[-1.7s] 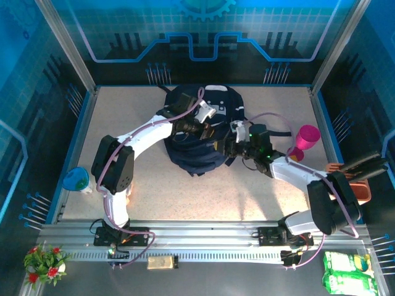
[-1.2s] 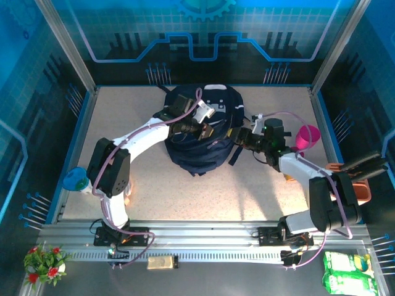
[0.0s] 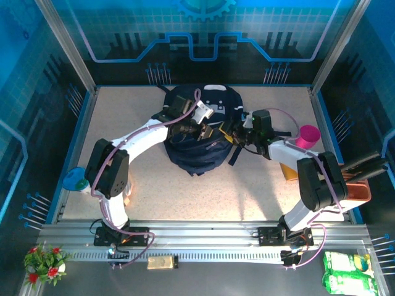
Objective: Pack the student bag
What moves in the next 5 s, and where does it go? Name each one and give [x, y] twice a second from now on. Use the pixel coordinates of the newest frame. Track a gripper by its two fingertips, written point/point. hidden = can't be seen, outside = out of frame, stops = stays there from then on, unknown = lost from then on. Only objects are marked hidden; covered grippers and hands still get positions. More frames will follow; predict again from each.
navy blue backpack: [203, 127] [201, 126] [200, 125] [200, 125] [200, 125] [200, 125] [201, 125] [205, 129] [207, 130] [209, 130] [214, 131]
robot's left gripper: [210, 131]/[212, 132] [195, 136]/[205, 139] [199, 152]/[209, 152] [203, 150]/[210, 149] [206, 148]/[210, 148] [204, 149]/[204, 149] [181, 153]/[181, 153] [205, 154]/[205, 154] [212, 155]/[212, 155] [205, 157]/[205, 157] [188, 154]/[188, 154]
robot's right gripper: [220, 128]/[224, 134] [215, 126]/[218, 132] [213, 125]/[217, 132] [213, 125]/[216, 131] [213, 125]/[216, 131] [215, 129]/[216, 131] [221, 131]/[221, 133] [223, 127]/[225, 133] [219, 133]/[223, 140] [225, 134]/[226, 136] [229, 133]/[230, 134]

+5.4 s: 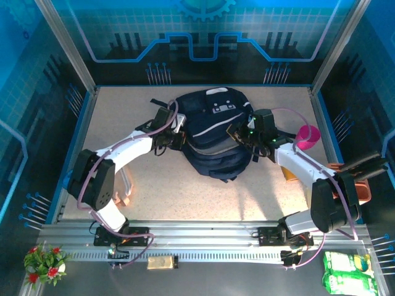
navy blue backpack: [214, 131] [210, 128] stops
pink pencil case: [118, 181] [118, 181] [118, 181] [118, 181] [119, 176] [135, 165] [160, 149] [175, 140] [178, 137] [193, 128] [237, 118]
robot's left gripper: [181, 139]/[182, 139] [162, 130]/[175, 131] [117, 152]/[137, 142] [110, 168]/[128, 157] [120, 162]/[124, 160] [135, 146]/[136, 145] [156, 130]/[156, 129] [167, 120]/[167, 119] [169, 121]/[169, 119] [164, 126]/[169, 111] [179, 127]/[198, 122]
robot's right gripper: [228, 130]/[229, 132] [221, 130]/[223, 132] [229, 125]/[244, 136] [235, 127]/[252, 138] [234, 127]/[249, 138] [220, 134]/[237, 141] [203, 139]/[220, 138] [190, 143]/[205, 135] [178, 146]/[188, 139] [196, 136]/[197, 136] [249, 122]/[250, 122]

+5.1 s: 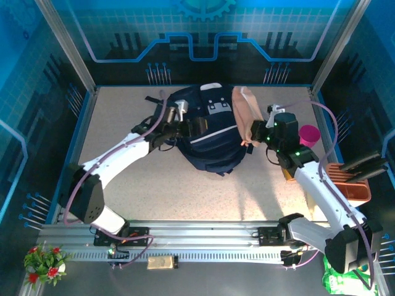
pink pencil case: [248, 116] [263, 125] [264, 125] [263, 126] [271, 130] [252, 138] [232, 132] [212, 123] [208, 121] stops
robot's left gripper: [185, 127]/[204, 125] [209, 131]/[224, 142] [215, 139]/[222, 148] [214, 139]/[219, 148] [217, 139]/[217, 139] [207, 114]/[207, 115] [210, 117]/[210, 117] stops
robot's right gripper: [254, 123]/[255, 123] [267, 132]/[268, 133] [269, 133]/[270, 133] [268, 134]/[269, 134] [274, 136]/[275, 137] [261, 143]/[262, 143] [238, 138]/[238, 139] [220, 126]/[220, 126] [220, 123]/[226, 130] [220, 140]/[227, 147] [212, 131]/[214, 133]

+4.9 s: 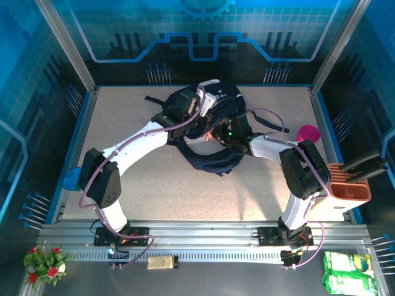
navy blue backpack: [207, 125] [207, 125] [207, 125] [207, 125] [207, 125] [207, 125] [205, 123] [202, 123] [199, 122] stops
robot's left gripper: [210, 116]/[210, 116] [209, 116]/[209, 116] [208, 119]/[211, 121] [180, 119]/[193, 118] [177, 127]/[185, 123] [184, 128]/[187, 126] [183, 127]/[184, 127] [187, 133]/[187, 133] [196, 128]/[196, 128] [200, 125]/[200, 125] [200, 124]/[200, 123]
robot's right gripper: [213, 133]/[215, 136] [213, 127]/[217, 130] [243, 130]/[254, 137] [238, 130]/[256, 138] [233, 133]/[249, 141] [226, 137]/[240, 144] [218, 134]/[227, 138] [214, 119]/[225, 122] [224, 132]/[236, 133] [199, 149]/[207, 147] [196, 143]/[203, 141]

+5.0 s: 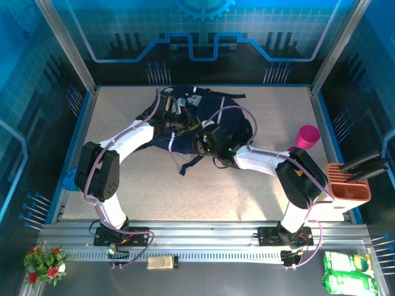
robot's left gripper: [200, 124]/[200, 123] [200, 123]/[200, 123] [185, 127]/[192, 121] [171, 144]/[178, 133] [179, 138]/[182, 132] [181, 132]/[181, 132] stops
robot's right gripper: [196, 143]/[203, 141] [199, 140]/[200, 140] [199, 142]/[199, 142] [198, 144]/[198, 144] [198, 144]/[198, 144] [198, 140]/[205, 140] [197, 141]/[204, 143] [195, 141]/[201, 142] [200, 143]/[201, 143] [209, 149]/[213, 149] [209, 150]/[211, 150]

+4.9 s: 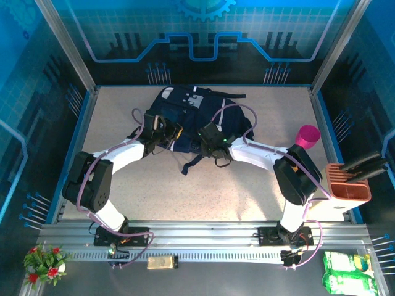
navy blue backpack: [199, 121] [199, 121] [198, 121] [189, 118] [182, 118] [178, 118] [178, 118] [180, 118] [184, 119] [189, 124] [190, 124]
robot's left gripper: [180, 130]/[181, 129] [180, 130]/[181, 129] [177, 130]/[178, 129] [159, 129]/[163, 120] [158, 142]/[161, 133] [165, 139]/[167, 132] [170, 137]/[170, 136] [170, 136]/[170, 136] [177, 133]/[177, 133] [161, 130]/[162, 127] [140, 137]/[145, 127]
robot's right gripper: [208, 150]/[211, 150] [209, 150]/[211, 150] [226, 147]/[226, 147] [212, 140]/[212, 140] [181, 144]/[181, 144] [176, 146]/[176, 146] [183, 148]/[183, 148] [209, 137]/[209, 137] [217, 140]/[217, 140] [192, 151]/[192, 151] [167, 145]/[167, 145]

